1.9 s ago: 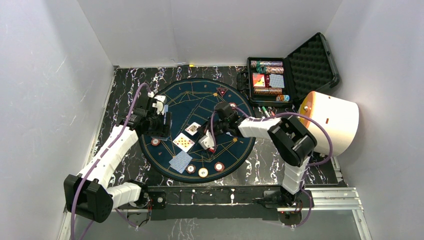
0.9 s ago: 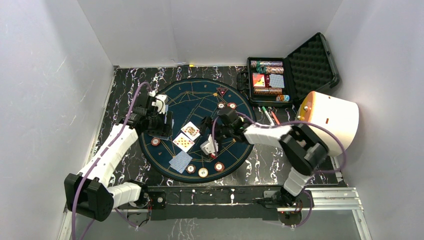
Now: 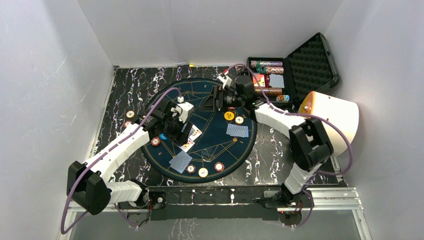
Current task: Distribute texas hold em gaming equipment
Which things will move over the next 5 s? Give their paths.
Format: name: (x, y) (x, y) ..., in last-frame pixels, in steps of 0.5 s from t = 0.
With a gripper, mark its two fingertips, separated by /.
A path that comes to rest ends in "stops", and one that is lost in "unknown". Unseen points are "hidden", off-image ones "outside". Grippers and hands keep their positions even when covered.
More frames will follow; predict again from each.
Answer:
red number playing card: hidden hidden hidden hidden (189, 128) (190, 127) (193, 123) (202, 114) (205, 115) (201, 122) (199, 121)
deck of blue-backed cards: (185, 131) (185, 131) (185, 131) (185, 131) (185, 131) (185, 131) (185, 131) (180, 129) (174, 126) stops
left gripper: (190, 123)/(182, 144) (191, 123)/(182, 144) (191, 123)/(182, 144) (191, 123)/(182, 144) (191, 123)/(182, 144) (191, 123)/(182, 144) (191, 122)/(182, 144) (184, 119)/(178, 141) (177, 115)/(173, 138) stops
right gripper: (200, 107)/(206, 111) (192, 119)/(197, 126) (190, 121)/(194, 128) (191, 120)/(194, 124) (191, 120)/(193, 122) (192, 119)/(194, 121) (194, 117)/(196, 119) (205, 111)/(207, 113) (209, 114)/(211, 117) (204, 122)/(206, 124) (203, 121)/(205, 123)

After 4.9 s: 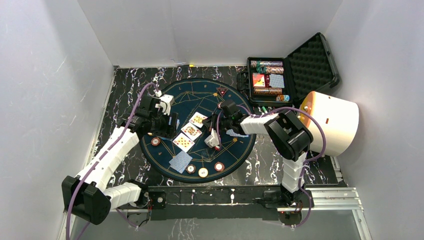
red and black triangular marker: (222, 91) (222, 91) (222, 91) (222, 91) (222, 91) (222, 91) (222, 91) (220, 93) (211, 97) hidden hidden
deck of blue-backed cards: (172, 123) (172, 123) (172, 123) (173, 122) (174, 122) (174, 122) (174, 121) (173, 121) (166, 118) (155, 112) (154, 112)
left gripper: (176, 113)/(172, 136) (176, 113)/(172, 136) (176, 113)/(172, 136) (176, 112)/(173, 134) (176, 111)/(174, 134) (177, 111)/(174, 133) (177, 111)/(174, 133) (176, 110)/(173, 133) (169, 107)/(168, 130) (156, 100)/(158, 123) (154, 100)/(157, 124)
right gripper: (203, 121)/(205, 123) (202, 121)/(205, 125) (216, 110)/(215, 118) (214, 85)/(223, 88) (215, 86)/(225, 88) (216, 89)/(225, 91) (217, 93)/(226, 95) (216, 93)/(223, 95) (202, 103)/(209, 103) (168, 137)/(176, 139) (164, 143)/(172, 143)

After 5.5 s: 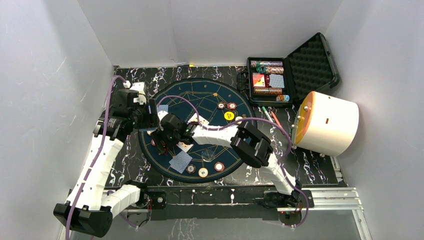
deck of blue-backed cards: (152, 113) (160, 118) (166, 120) (181, 125) (191, 129) stops
left gripper: (152, 101)/(156, 125) (161, 103)/(162, 127) (169, 104)/(168, 127) (187, 113)/(181, 134) (198, 120)/(188, 141) stops
right gripper: (159, 149)/(168, 148) (191, 122)/(198, 125) (210, 107)/(217, 111) (207, 107)/(215, 111) (200, 111)/(206, 116) (196, 121)/(201, 126) (198, 120)/(201, 123) stops

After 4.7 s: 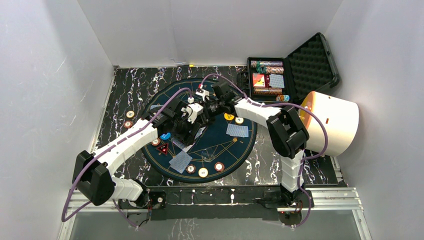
blue-backed playing card: (195, 131) (196, 129) (198, 127) (204, 121) (207, 114) (210, 107) (204, 108) (202, 110) (202, 111) (202, 111) hidden
deck of blue-backed cards: (191, 130) (191, 131) (191, 131) (188, 129) (184, 129) (179, 129) (178, 129) (178, 128) (181, 128) (187, 128) (188, 129)
left gripper: (199, 123)/(188, 144) (199, 123)/(188, 144) (199, 123)/(189, 145) (193, 122)/(186, 143) (188, 120)/(182, 142) (184, 119)/(178, 141) (183, 119)/(178, 141) (183, 118)/(178, 140) (186, 119)/(180, 140) (193, 120)/(184, 142) (195, 121)/(185, 143)
right gripper: (198, 121)/(201, 124) (200, 120)/(202, 122) (202, 118)/(204, 120) (207, 114)/(209, 116) (211, 110)/(213, 112) (215, 105)/(217, 108) (210, 107)/(212, 110) (210, 107)/(212, 111) (211, 108)/(214, 115) (201, 114)/(207, 119) (194, 120)/(199, 126)

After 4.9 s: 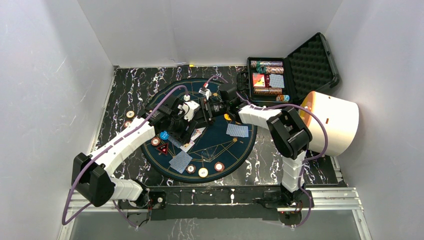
blue-backed playing card: hidden hidden hidden hidden hidden hidden (192, 123) (193, 123) (194, 121) (196, 119) (200, 117)
right gripper: (195, 119)/(199, 126) (193, 121)/(197, 127) (194, 121)/(197, 126) (195, 121)/(198, 124) (195, 121)/(198, 123) (196, 121)/(198, 123) (196, 121)/(199, 123) (197, 120)/(199, 122) (198, 119)/(200, 121) (201, 117)/(203, 119) (206, 112)/(208, 114)

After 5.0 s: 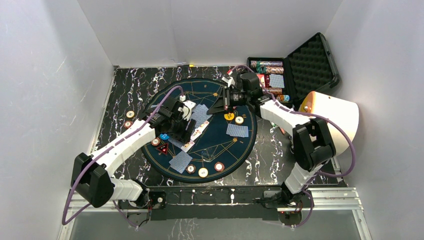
blue-backed playing card: (201, 117) (212, 98) (214, 97) (210, 100) stops
deck of blue-backed cards: (187, 129) (180, 129) (178, 129) (178, 129) (181, 130) (209, 141) (240, 154) (252, 158) (257, 160) stops
left gripper: (193, 120)/(185, 142) (185, 119)/(180, 141) (184, 119)/(178, 142) (184, 119)/(179, 142) (189, 120)/(182, 142) (224, 128)/(212, 147) (260, 143)/(245, 160) (271, 150)/(254, 166) (275, 155)/(257, 172) (269, 149)/(252, 167) (182, 87)/(184, 114)
right gripper: (207, 111)/(209, 113) (216, 98)/(218, 101) (215, 99)/(217, 101) (211, 101)/(214, 104) (215, 101)/(219, 107) (252, 79)/(260, 92) (282, 69)/(284, 93) (276, 82)/(282, 104) (274, 83)/(280, 105) (279, 80)/(285, 103) (285, 84)/(287, 108)

